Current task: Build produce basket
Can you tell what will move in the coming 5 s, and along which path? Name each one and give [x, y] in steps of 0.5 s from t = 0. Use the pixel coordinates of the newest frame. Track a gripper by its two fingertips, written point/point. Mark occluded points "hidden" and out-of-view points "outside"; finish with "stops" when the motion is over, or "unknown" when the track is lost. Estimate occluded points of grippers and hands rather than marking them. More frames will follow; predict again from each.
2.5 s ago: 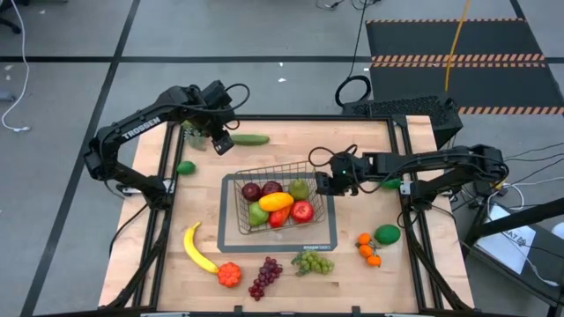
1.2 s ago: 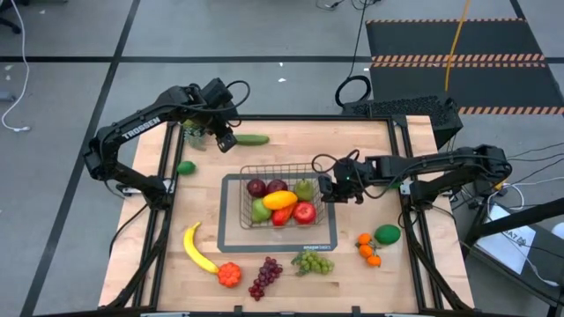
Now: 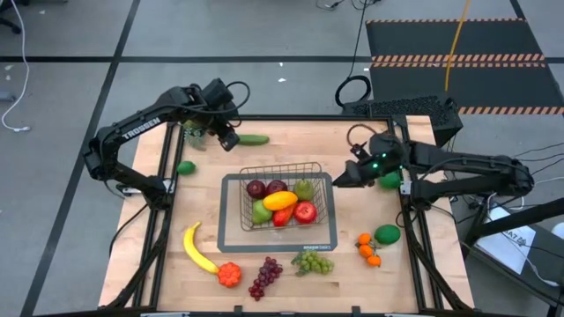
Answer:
robot's left gripper: [231, 134]/[235, 139] [237, 147]/[242, 150] [260, 174]/[265, 176] [260, 177]/[265, 180] [244, 173]/[251, 177] [226, 195]/[232, 205] [226, 240]/[226, 256] [229, 254]/[223, 280] [229, 264]/[219, 290] [231, 262]/[223, 287] [235, 264]/[227, 289]
robot's right gripper: [332, 184]/[337, 186] [348, 182]/[351, 182] [351, 178]/[352, 176] [341, 157]/[343, 153] [334, 151]/[336, 151] stops

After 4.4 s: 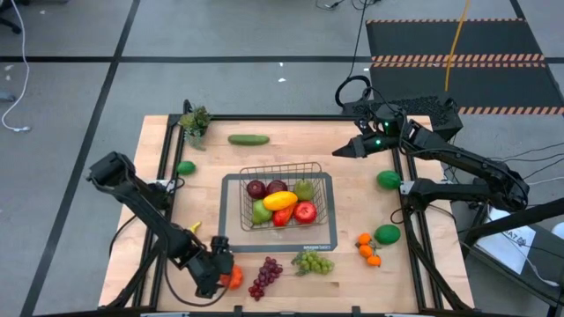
small orange pumpkin: [231, 276] [234, 276] [237, 276] [237, 274] [237, 271] [234, 262] [247, 232] [263, 172] [259, 133] [245, 113] [231, 93]
robot's left gripper: [230, 262]/[222, 288] [233, 262]/[225, 287] [239, 267]/[232, 292] [237, 271]/[231, 291] [237, 268]/[231, 289] [234, 255]/[226, 276] [247, 236]/[239, 256] [261, 163]/[267, 180] [260, 118]/[274, 135] [225, 87]/[246, 110] [219, 83]/[243, 105]

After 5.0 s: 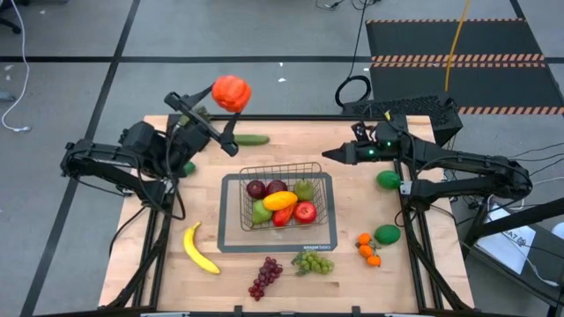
small orange pumpkin: [231, 93] [229, 90] [227, 87] [225, 83] [224, 81] [224, 83] [225, 84] [250, 119] [280, 171] [299, 196] [296, 208]
robot's left gripper: [219, 83]/[243, 105] [219, 83]/[243, 105] [216, 81]/[241, 102] [215, 77]/[237, 95] [218, 81]/[232, 90] [222, 86]/[229, 87] [226, 89]/[231, 89] [250, 116]/[261, 131] [277, 167]/[283, 186] [294, 193]/[299, 209] [288, 190]/[294, 207]
robot's right gripper: [322, 154]/[325, 154] [321, 153]/[324, 153] [321, 155]/[324, 153] [321, 156]/[324, 154] [322, 165]/[323, 160] [322, 164]/[323, 159] [323, 168]/[324, 163] [326, 167]/[327, 166] [331, 131]/[330, 134] [331, 133]/[330, 134] [330, 139]/[329, 140]

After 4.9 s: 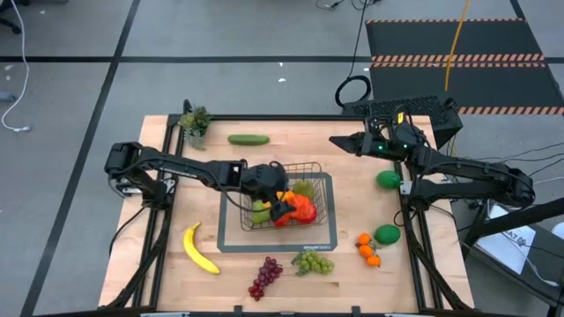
small orange pumpkin: [298, 207] [290, 212] stops
green cucumber: [248, 140] [248, 140] [248, 140] [248, 140] [248, 140] [248, 140] [253, 136] [262, 107] [270, 96] [280, 107] [285, 111]
robot's left gripper: [289, 191]/[296, 209] [273, 156]/[279, 175] [253, 121]/[254, 135] [242, 124]/[243, 140] [240, 129]/[242, 147] [241, 136]/[242, 149] [245, 135]/[245, 142] [254, 111]/[257, 119] [263, 96]/[268, 102] [279, 120]/[283, 122] [283, 125]/[287, 124]
robot's right gripper: [330, 138]/[329, 139] [331, 139]/[330, 139] [335, 122]/[336, 125] [340, 113]/[342, 116] [344, 107]/[344, 110] [344, 106]/[344, 109] [344, 105]/[345, 108] [342, 109]/[342, 111] [335, 124]/[334, 125] [334, 130]/[333, 130] [334, 131]/[333, 129]

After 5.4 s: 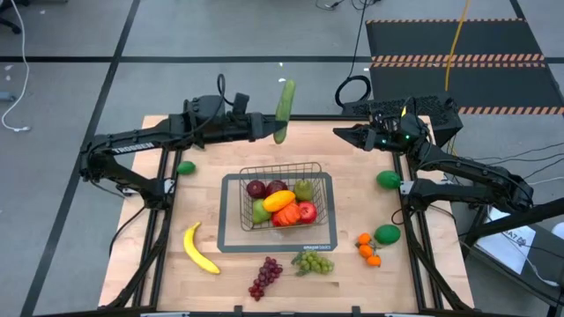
green cucumber: [285, 111] [287, 114] [290, 116] [295, 117] [302, 116] [307, 117] [310, 123] [313, 128] [313, 142] [308, 163] [303, 176]
robot's left gripper: [283, 124]/[287, 123] [283, 120]/[287, 126] [283, 116]/[286, 129] [283, 112]/[284, 126] [292, 117]/[295, 130] [302, 122]/[305, 135] [308, 127]/[311, 139] [306, 125]/[313, 146] [276, 126]/[285, 148] [244, 130]/[254, 150] [234, 142]/[243, 163]
robot's right gripper: [334, 131]/[333, 130] [334, 132]/[333, 131] [334, 135]/[332, 134] [339, 131]/[335, 128] [331, 126]/[329, 112] [313, 124]/[309, 107] [312, 119]/[310, 110] [312, 119]/[309, 112] [313, 122]/[311, 117] [297, 148]/[299, 145] [283, 170]/[287, 167]

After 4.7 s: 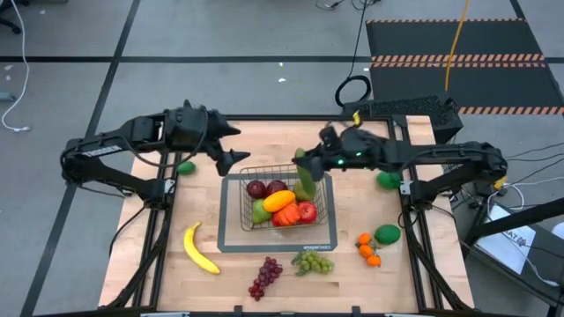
green cucumber: [305, 173] [302, 178] [299, 183] [296, 188] stops
yellow banana: [197, 251] [197, 251] [197, 251] [197, 251] [197, 251] [197, 251] [197, 251] [197, 251] [201, 250] [209, 249] [217, 247]
robot's left gripper: [241, 132]/[251, 154] [229, 145]/[237, 166] [224, 147]/[233, 167] [219, 158]/[234, 173] [203, 206]/[224, 210] [188, 232]/[212, 229] [184, 243]/[208, 239] [182, 244]/[205, 243] [187, 242]/[203, 243] [197, 244]/[204, 245] [214, 238]/[221, 238]
robot's right gripper: [292, 160]/[295, 156] [281, 175]/[285, 171] [283, 175]/[287, 170] [281, 170]/[286, 162] [302, 154]/[306, 144] [315, 157]/[317, 146] [319, 158]/[321, 146] [319, 158]/[321, 146] stops

